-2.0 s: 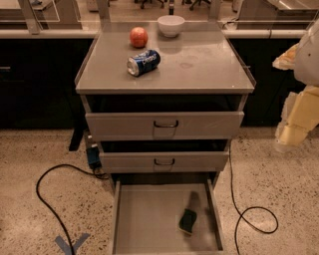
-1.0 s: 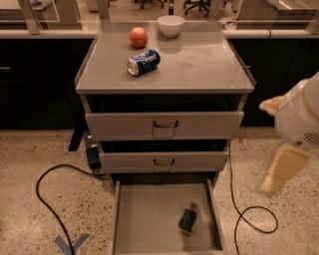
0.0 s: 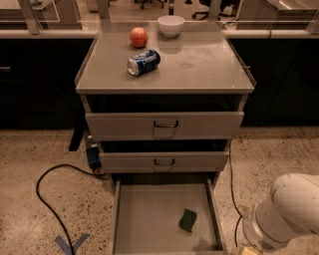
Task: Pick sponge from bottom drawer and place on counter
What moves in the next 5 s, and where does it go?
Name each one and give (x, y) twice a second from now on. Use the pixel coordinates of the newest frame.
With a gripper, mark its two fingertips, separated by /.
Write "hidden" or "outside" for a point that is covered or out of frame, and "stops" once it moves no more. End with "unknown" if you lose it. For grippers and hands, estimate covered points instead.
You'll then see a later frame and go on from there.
robot gripper: (240, 253)/(239, 208) (229, 253)/(229, 203) (206, 253)/(210, 198) (200, 252)/(203, 196) (194, 249)/(196, 194) (194, 243)/(188, 191) (200, 234)/(188, 187) (197, 225)/(186, 184) (197, 226)/(184, 186) (194, 230)/(181, 189) (190, 234)/(179, 194)

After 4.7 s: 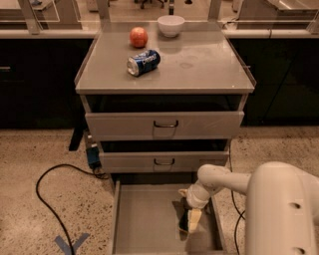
green and yellow sponge: (187, 222) (187, 222) (187, 222) (187, 222) (187, 222) (187, 222) (187, 221) (187, 221) (187, 221) (185, 216) (185, 212)
robot gripper: (191, 232)/(179, 191) (189, 235)/(179, 196) (188, 237)/(180, 199) (188, 238)/(181, 201) (189, 239)/(180, 203) (191, 239)/(179, 205) (190, 236)/(179, 209) (188, 233)/(179, 214) (188, 233)/(180, 215) (186, 228)/(178, 211) (185, 224)/(178, 205)

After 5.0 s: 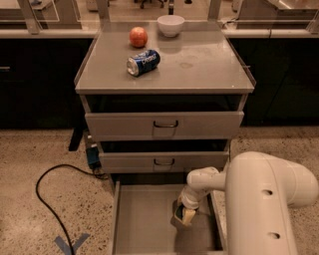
green and yellow sponge: (185, 212) (186, 209) (186, 201) (186, 192) (180, 174) (173, 156) (174, 148) (176, 130) (181, 88) (184, 57) (184, 49)
robot gripper: (185, 224)/(178, 205) (187, 223)/(178, 201) (186, 216)/(178, 193) (186, 206)/(177, 182) (180, 190)/(171, 165) (174, 175)/(163, 146) (174, 167)/(162, 138) (177, 150)/(164, 119) (180, 109)/(166, 78) (183, 79)/(167, 47) (183, 71)/(168, 40)

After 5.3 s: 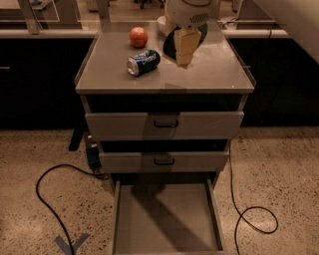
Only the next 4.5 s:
green and yellow sponge: (185, 44) (195, 50) (202, 64) (201, 66) (200, 62) (199, 65) (196, 66) (197, 66) (196, 65) (194, 63)
robot gripper: (183, 66)/(168, 35) (192, 69)/(180, 41) (199, 80)/(190, 55) (197, 82)/(190, 57) (196, 79)/(188, 54) (194, 79)/(188, 56) (191, 79)/(187, 57) (192, 79)/(188, 57) (192, 80)/(188, 49) (192, 82)/(188, 36)

